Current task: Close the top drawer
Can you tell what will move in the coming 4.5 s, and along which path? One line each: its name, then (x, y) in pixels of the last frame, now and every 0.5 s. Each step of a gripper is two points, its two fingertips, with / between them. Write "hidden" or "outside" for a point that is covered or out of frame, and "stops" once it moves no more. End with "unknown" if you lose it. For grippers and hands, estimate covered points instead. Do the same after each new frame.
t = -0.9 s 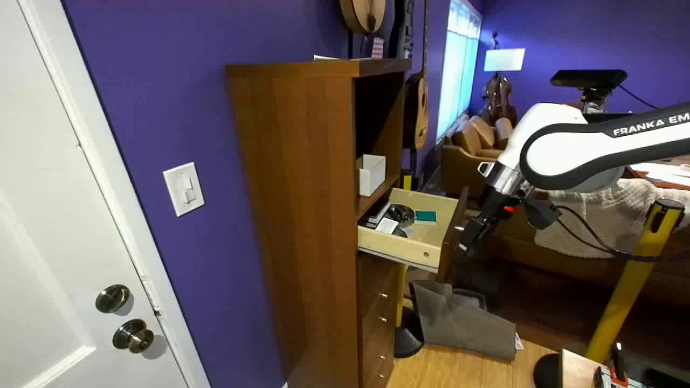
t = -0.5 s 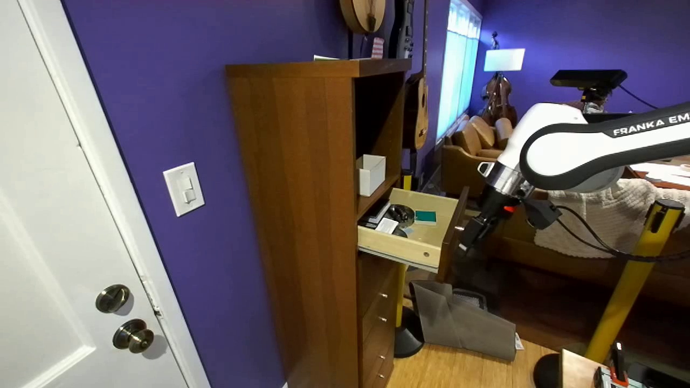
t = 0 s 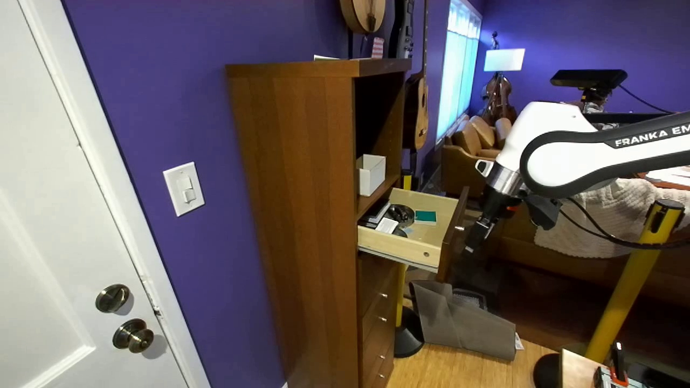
wooden drawer with brown front: (412, 228) (412, 228) (403, 227) (393, 225) (383, 223) (363, 219) (351, 217) stops
gripper: (477, 243)/(466, 258) (475, 235)/(468, 251) (460, 237)/(457, 243) (445, 237)/(445, 237) (421, 232)/(421, 232) (393, 231)/(393, 231) (379, 228)/(379, 228) (387, 235)/(387, 235) (421, 230)/(416, 239) (446, 198)/(430, 212)

